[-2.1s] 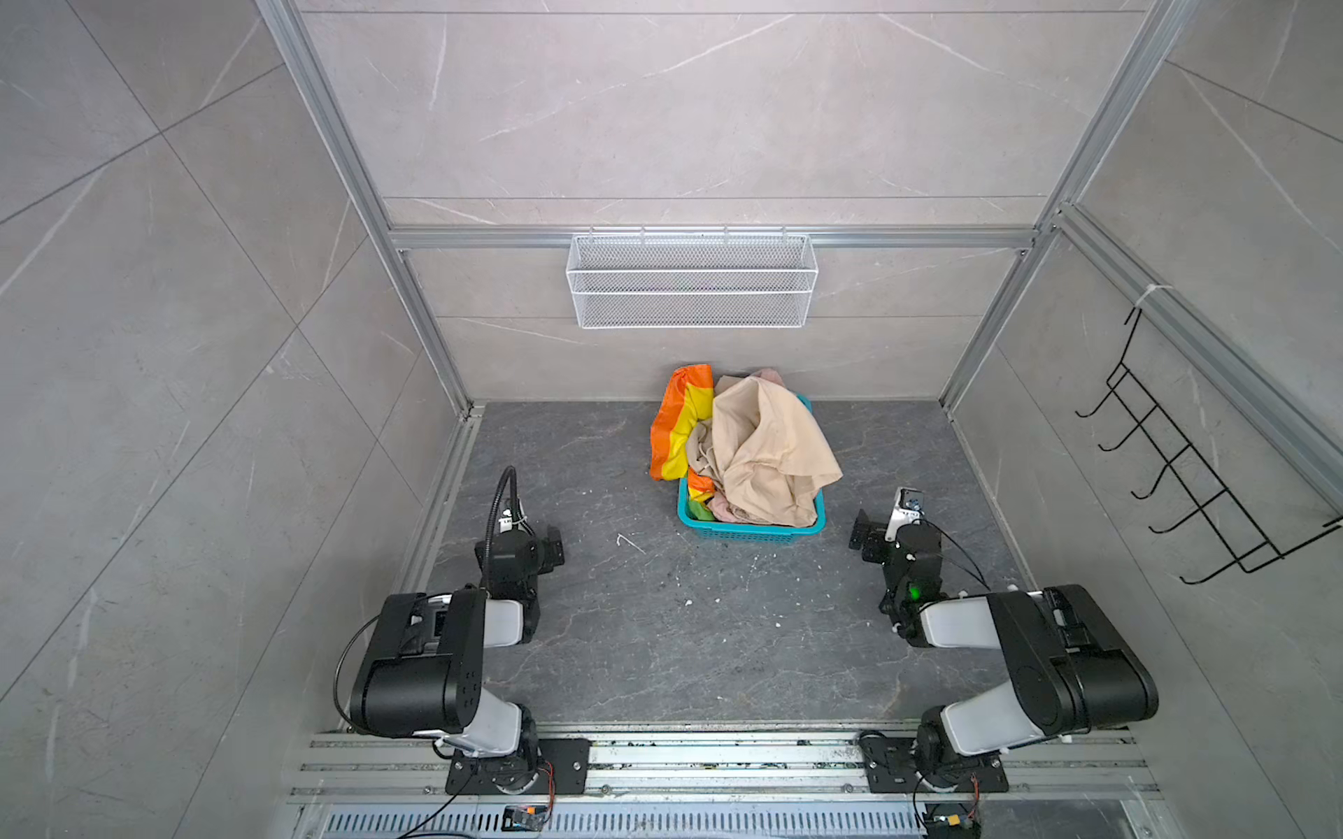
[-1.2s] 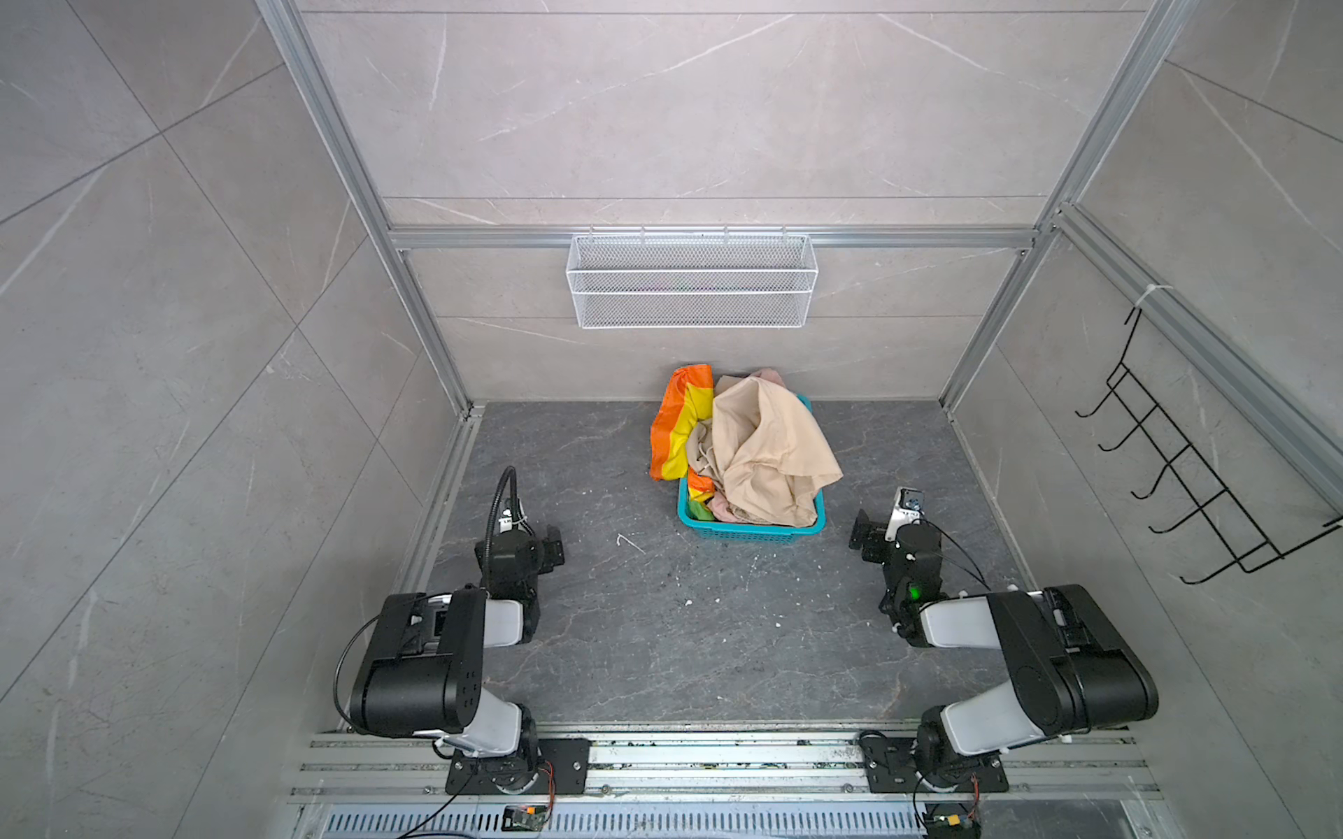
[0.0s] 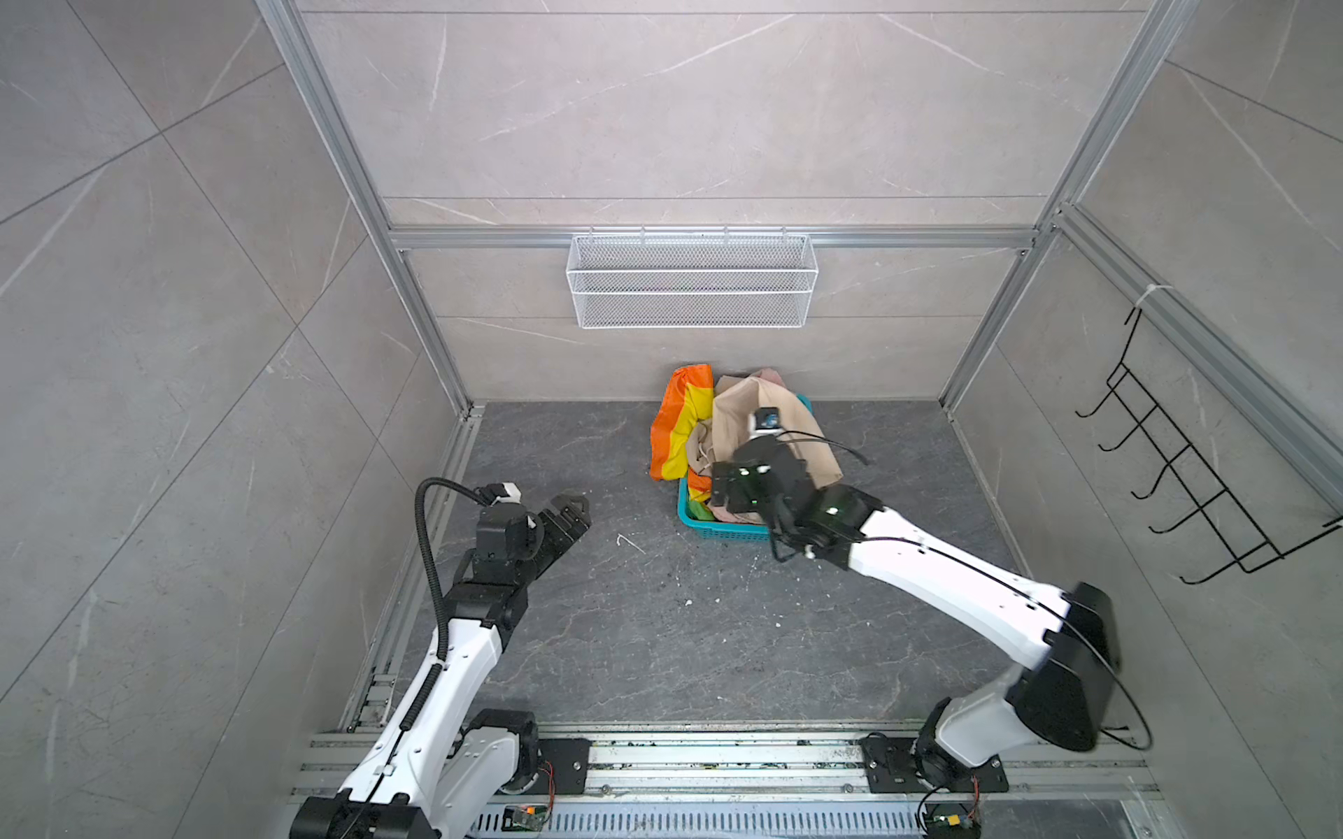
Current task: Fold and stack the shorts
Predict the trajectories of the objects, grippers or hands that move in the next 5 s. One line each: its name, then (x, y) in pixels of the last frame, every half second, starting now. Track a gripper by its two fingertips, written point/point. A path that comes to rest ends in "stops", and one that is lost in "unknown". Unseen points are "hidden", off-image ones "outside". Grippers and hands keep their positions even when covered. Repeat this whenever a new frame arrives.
beige shorts: (766, 449) (766, 449) (788, 450) (837, 451) (877, 452) (917, 453) (921, 453) (921, 453) (918, 451) (885, 438) (780, 440)
teal laundry basket: (751, 470) (751, 470) (776, 472) (831, 475) (874, 473) (917, 470) stops
orange and yellow multicolored shorts: (684, 430) (686, 430) (708, 436) (753, 445) (793, 445) (833, 445) stops
pink shorts: (755, 447) (755, 447) (778, 447) (829, 447) (871, 449) (913, 451) stops
robot's left gripper: (551, 535)/(583, 501) (580, 560)/(603, 523) (588, 565)/(612, 529) (638, 547)/(672, 522) (677, 518)/(713, 494) (686, 487)/(726, 466) (711, 489)/(751, 470) (716, 491)/(757, 472) (720, 499)/(759, 482) (700, 478)/(741, 463) (593, 463)/(626, 432)
robot's right gripper: (719, 468)/(776, 466) (647, 470)/(692, 462) (688, 481)/(703, 478) (822, 503)/(829, 501) (861, 496)/(868, 493) (843, 452)/(900, 449) (929, 447)/(980, 478) (901, 451)/(942, 483) (894, 476)/(916, 488) (900, 373)/(902, 374) (717, 369)/(719, 370)

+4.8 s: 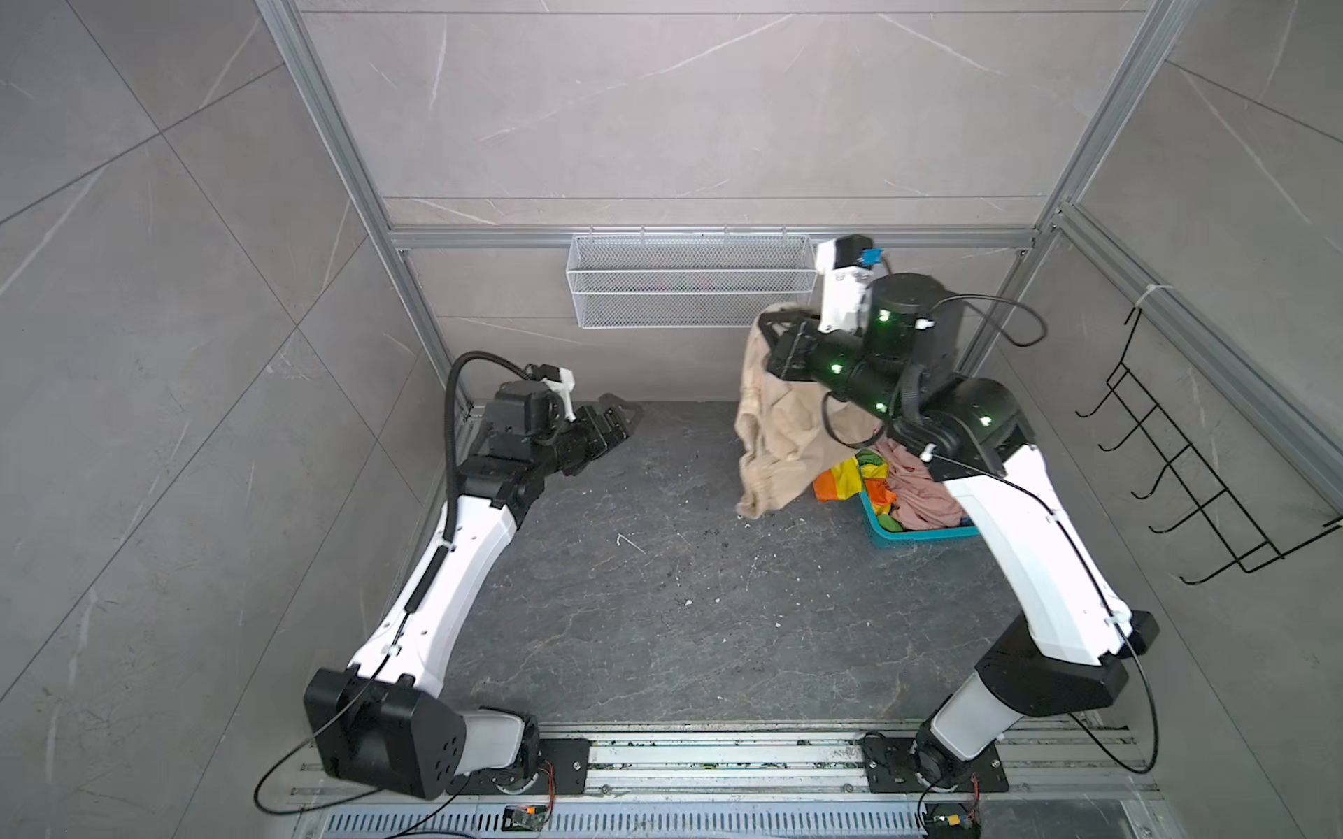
beige shorts: (793, 417) (760, 474) (760, 474) (768, 468) (766, 474) (781, 482) (779, 482) (779, 482) (779, 482) (779, 480) (761, 459)
robot's left gripper: (609, 440)/(645, 413) (602, 505)/(632, 471) (626, 512)/(647, 472) (641, 500)/(655, 456) (668, 503)/(681, 459) (724, 543)/(735, 496) (714, 531)/(719, 499) (720, 527)/(725, 504) (719, 528)/(724, 505) (714, 518)/(715, 514) (677, 461)/(677, 460)
robot's right gripper: (762, 320)/(764, 320) (750, 476)/(772, 483) (742, 484)/(784, 497) (691, 500)/(720, 512) (779, 493)/(781, 494) (816, 522)/(819, 522) (815, 530)/(817, 530) (816, 526)/(819, 526) (816, 526)/(818, 526) (820, 524)/(822, 524) (829, 516)/(831, 516)

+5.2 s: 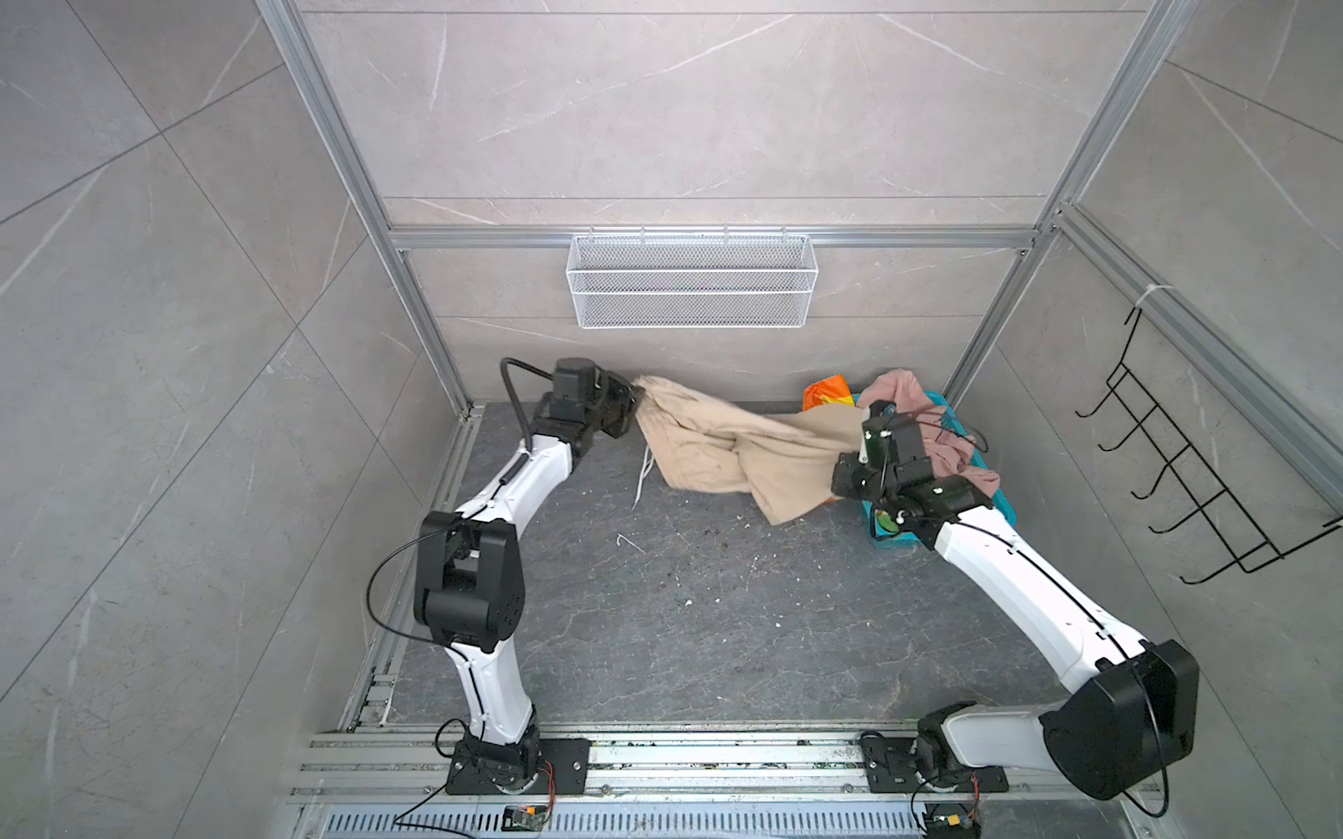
beige shorts: (749, 447) (737, 468) (725, 486) (713, 493) (713, 491) (708, 480) (685, 469) (682, 493) (680, 493) (684, 493) (673, 448)
robot's left gripper: (643, 392)/(644, 391) (597, 437)/(598, 436) (600, 471)/(601, 469) (586, 473)/(586, 472) (587, 471)/(588, 469) (571, 442)/(571, 441) (571, 490)/(571, 489) (570, 508)/(570, 507) (570, 505)/(570, 504) (569, 504)/(569, 503) (551, 401)/(551, 399)
robot's right gripper: (845, 467)/(848, 468) (847, 524)/(866, 525) (792, 520)/(833, 538) (777, 514)/(814, 543) (786, 520)/(808, 542) (798, 443)/(799, 444) (832, 527)/(836, 529) (796, 531)/(830, 554) (747, 540)/(768, 572) (778, 548)/(779, 550) (807, 399)/(808, 400)

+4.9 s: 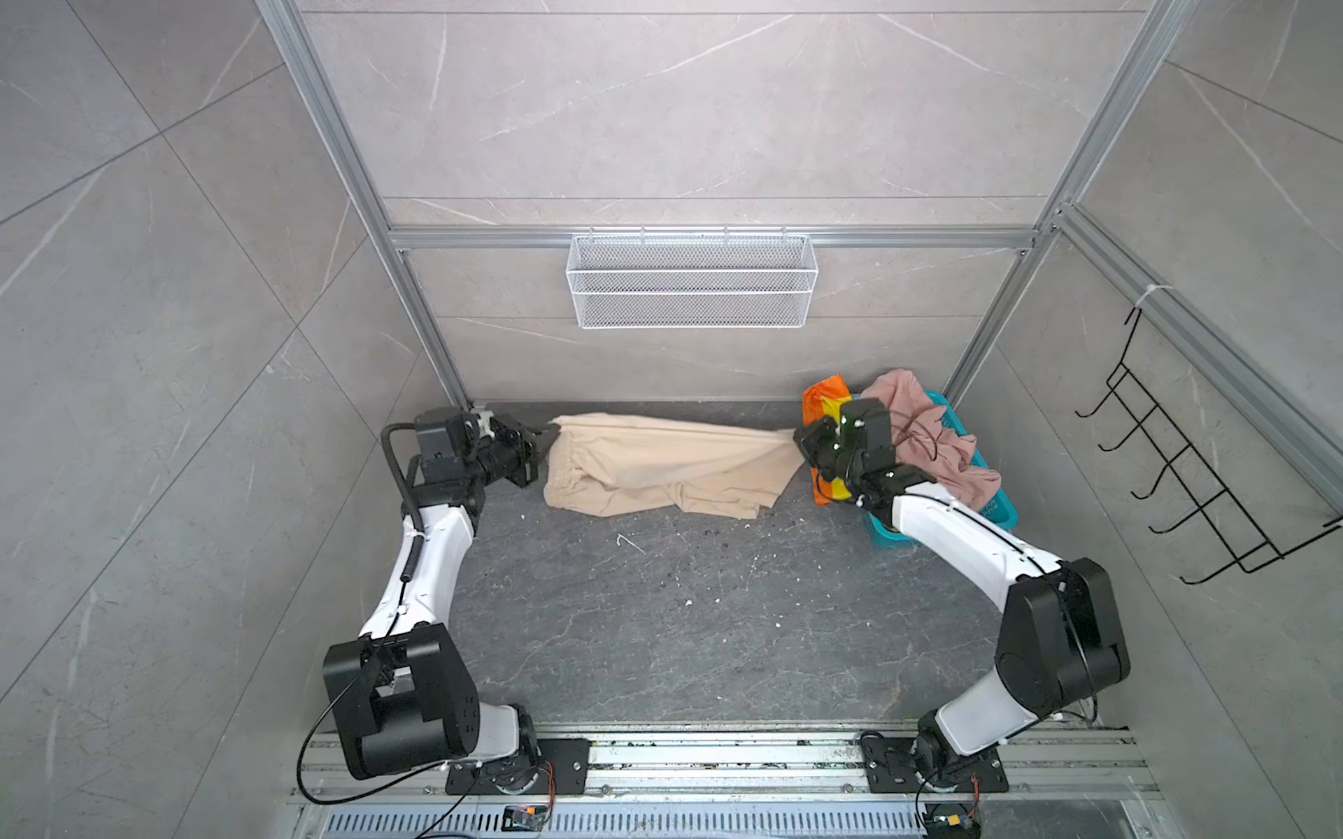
beige shorts: (669, 464) (687, 387) (683, 434) (684, 440) (701, 338) (678, 484) (675, 511) stops
robot's left gripper: (555, 429)/(555, 428) (539, 321)/(539, 320) (507, 260)/(507, 259) (557, 372)/(557, 371) (547, 312)/(547, 310) (571, 543)/(571, 542) (554, 594)/(559, 570) (617, 538)/(630, 510) (626, 603)/(644, 575) (597, 635)/(615, 603) (647, 581)/(669, 549)
robot's right gripper: (798, 432)/(799, 433) (861, 310)/(862, 311) (989, 199)/(991, 199) (810, 331)/(811, 332) (853, 312)/(854, 313) (808, 548)/(810, 549) (804, 573)/(827, 582) (770, 514)/(808, 534) (738, 518)/(773, 538) (752, 514)/(790, 533) (699, 499)/(736, 513)

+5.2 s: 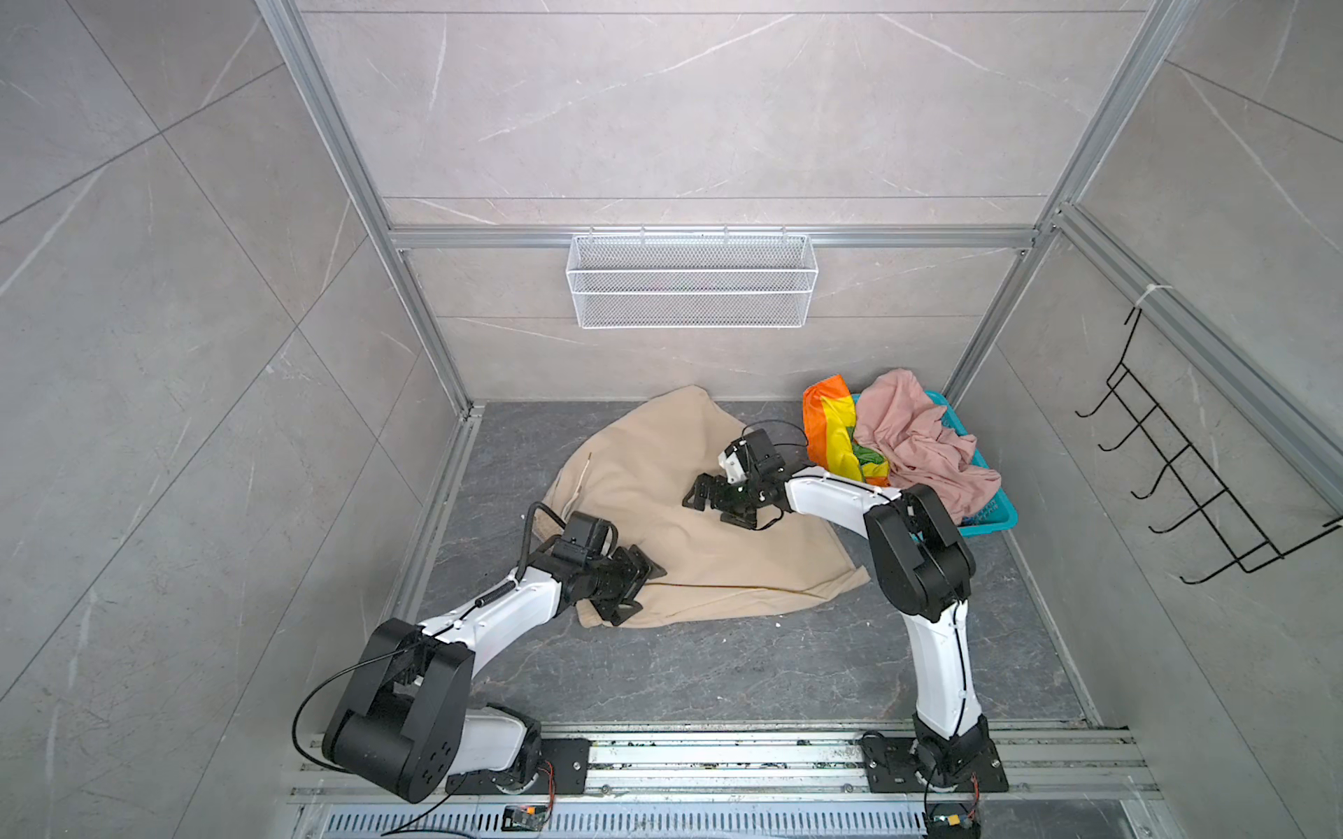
beige shorts: (684, 518) (706, 528) (722, 531) (722, 531) (722, 531) (718, 532) (711, 554) (708, 568) (705, 583) (705, 583) (693, 563)
robot's left gripper: (643, 606)/(665, 573) (595, 632)/(615, 595) (562, 517)/(596, 482) (560, 516)/(587, 497) (572, 521)/(582, 515) (566, 517)/(567, 517) (556, 499)/(557, 499) (579, 489)/(580, 489) (572, 490)/(573, 490) (572, 490)/(573, 490) (564, 476)/(565, 476)
robot's right gripper: (684, 503)/(721, 517) (731, 502)/(768, 521) (724, 471)/(766, 484) (735, 468)/(773, 484) (733, 445)/(769, 461) (740, 447)/(777, 461) (761, 529)/(803, 545) (764, 461)/(809, 474) (755, 439)/(793, 446) (770, 444)/(797, 449) (777, 430)/(778, 431)

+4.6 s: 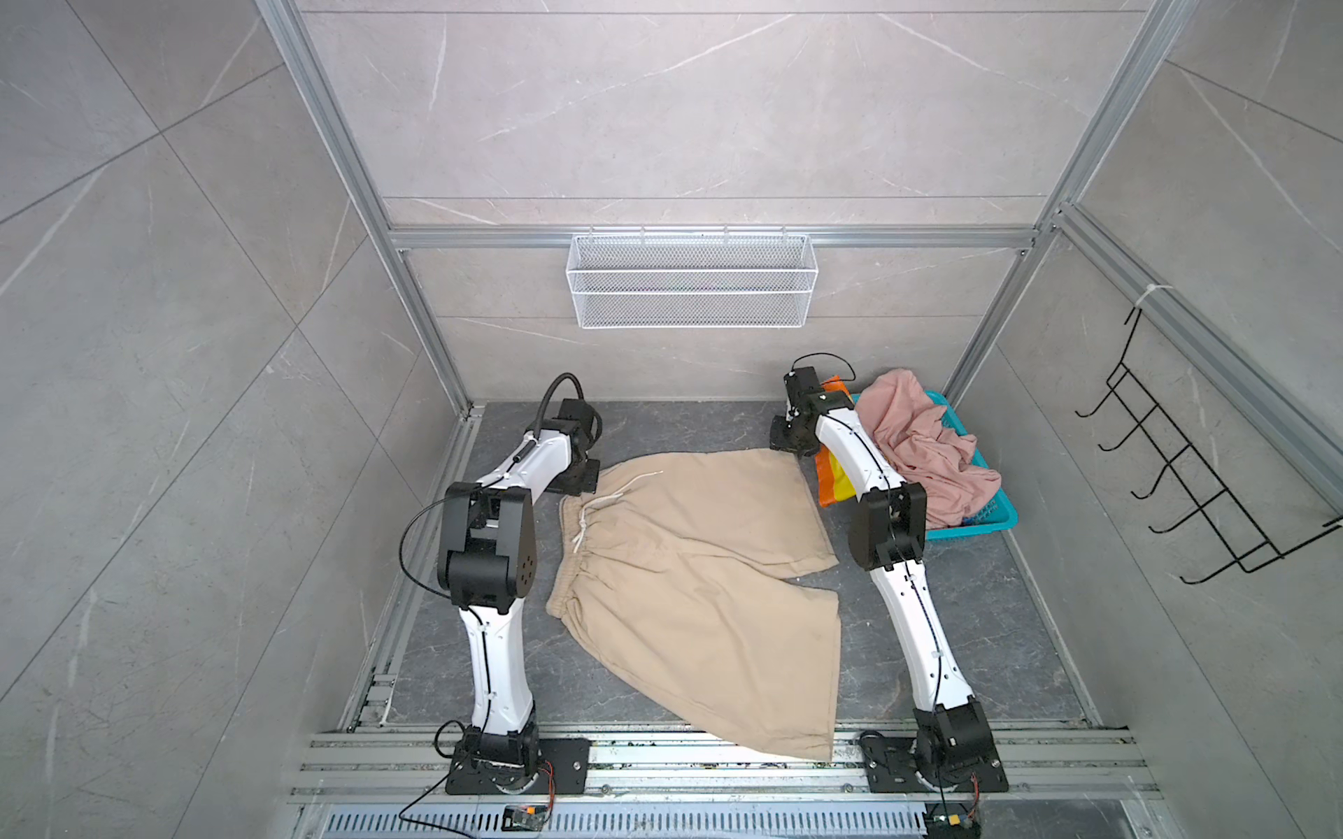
beige shorts: (705, 583) (690, 558) (686, 503) (683, 557) (687, 583) (698, 568) (703, 556) (695, 552) (693, 561) (693, 541) (694, 524)
robot's left gripper: (571, 489)/(572, 490) (562, 458)/(563, 458) (558, 419)/(559, 419) (539, 470)/(540, 470) (509, 536)/(548, 501) (554, 585)/(570, 536) (562, 586)/(564, 551) (550, 536)/(550, 535) (549, 514)/(549, 513) (556, 561)/(556, 560) (547, 498)/(547, 497)
robot's right gripper: (772, 445)/(792, 448) (779, 419)/(781, 420) (802, 356)/(803, 357) (785, 544)/(787, 544) (785, 614)/(787, 615) (790, 557)/(792, 558) (790, 533)/(792, 533) (790, 523)/(792, 523) (776, 570)/(778, 570) (790, 573)/(792, 573) (797, 478)/(799, 479)

